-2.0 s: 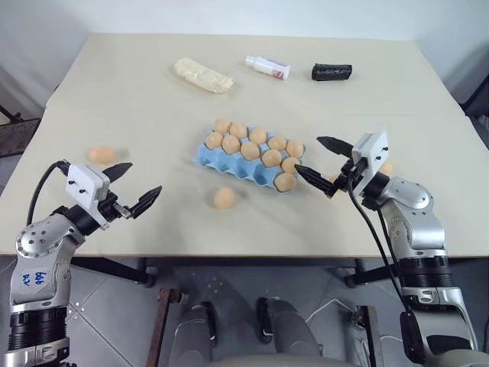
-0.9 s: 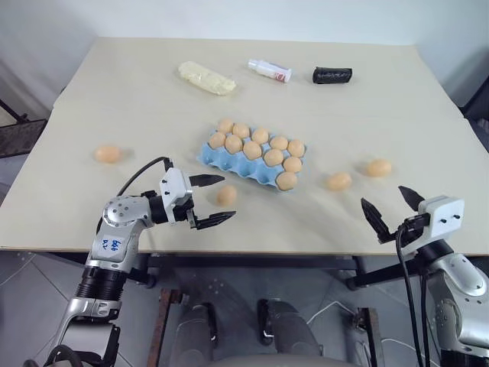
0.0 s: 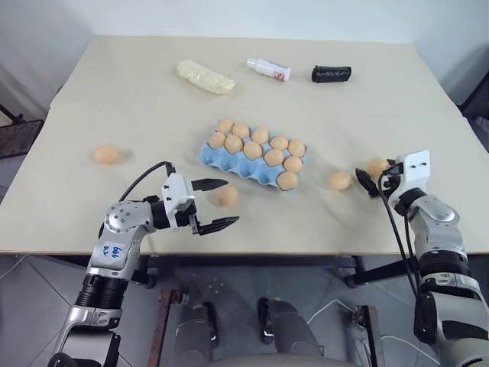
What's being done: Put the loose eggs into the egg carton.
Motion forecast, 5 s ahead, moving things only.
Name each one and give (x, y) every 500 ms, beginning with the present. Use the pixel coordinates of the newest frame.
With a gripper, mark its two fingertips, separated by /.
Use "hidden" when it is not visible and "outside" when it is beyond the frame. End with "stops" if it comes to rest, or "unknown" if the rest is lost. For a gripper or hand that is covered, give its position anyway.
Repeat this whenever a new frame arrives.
brown egg: (378, 167) (357, 167) (338, 165) (342, 160) (342, 157) (307, 162) (273, 168) (268, 171) (266, 170) (263, 170) (261, 171)
brown egg: (340, 180) (338, 182) (338, 184) (338, 185) (333, 187) (309, 197) (285, 206) (266, 210) (245, 208) (233, 210) (232, 210)
brown egg: (106, 155) (106, 155) (104, 156) (102, 156) (99, 158) (100, 157) (101, 157) (104, 156) (105, 156) (99, 158) (97, 158)
left gripper: (228, 183)/(240, 217) (222, 181)/(235, 215) (217, 181)/(231, 215) (219, 179)/(233, 213) (220, 177)/(235, 211) (203, 176)/(221, 207) (187, 175)/(207, 203) (194, 179)/(213, 208) (204, 181)/(218, 213) (177, 188)/(195, 217) (164, 194)/(184, 222)
right gripper: (356, 169)/(387, 160) (350, 167)/(380, 156) (345, 156)/(373, 144) (334, 156)/(361, 144) (323, 161)/(351, 149) (291, 169)/(315, 154) (259, 177)/(278, 158) (272, 181)/(290, 155) (310, 223)/(326, 192) (253, 223)/(267, 192) (223, 221)/(237, 195)

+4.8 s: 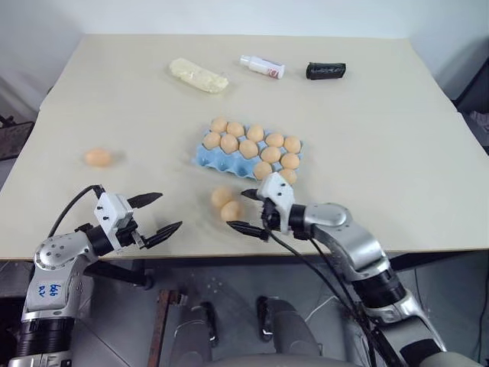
brown egg: (262, 171) (260, 171) hidden hidden hidden (265, 170) (269, 170) (273, 169) (273, 169) (269, 170) (268, 170)
brown egg: (231, 211) (234, 209) (240, 176) (241, 161) (241, 164) (246, 165) (250, 165) (254, 164) (253, 164) (249, 164) (248, 164)
brown egg: (222, 197) (219, 198) (221, 199) (219, 198) (221, 198) (226, 198) (229, 197) (225, 172) (224, 157) (227, 157) (229, 158)
brown egg: (98, 158) (95, 159) (94, 159) (93, 159) (97, 158) (103, 156) (108, 154) (114, 152) (114, 152) (108, 154) (108, 155)
left gripper: (163, 194)/(183, 222) (165, 194)/(185, 222) (180, 187)/(200, 215) (187, 182)/(207, 210) (166, 190)/(188, 215) (172, 187)/(193, 213) (218, 177)/(234, 201) (230, 157)/(242, 173) (216, 148)/(229, 165) (198, 154)/(216, 178) (132, 167)/(160, 182)
right gripper: (226, 222)/(241, 193) (219, 218)/(231, 197) (226, 184)/(241, 166) (226, 165)/(244, 142) (269, 200)/(285, 170) (302, 226)/(315, 191) (292, 223)/(307, 188) (288, 219)/(305, 185) (287, 216)/(304, 182) (284, 212)/(303, 178) (278, 210)/(295, 175)

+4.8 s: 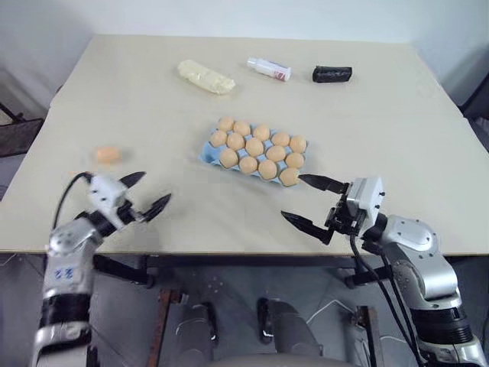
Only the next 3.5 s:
brown egg: (108, 155) (108, 154) (108, 153) (110, 152) (131, 144) (200, 145) (206, 150) (209, 152)
left gripper: (145, 173)/(171, 193) (111, 157)/(144, 165) (85, 144)/(123, 142) (92, 141)/(127, 137) (121, 139)/(147, 140) (199, 134)/(214, 149) (180, 134)/(201, 154) (160, 147)/(182, 172)
right gripper: (280, 211)/(298, 177) (274, 208)/(291, 174) (270, 205)/(285, 171) (269, 204)/(286, 171) (271, 205)/(289, 171) (273, 204)/(292, 173) (277, 206)/(296, 175) (283, 209)/(303, 178)

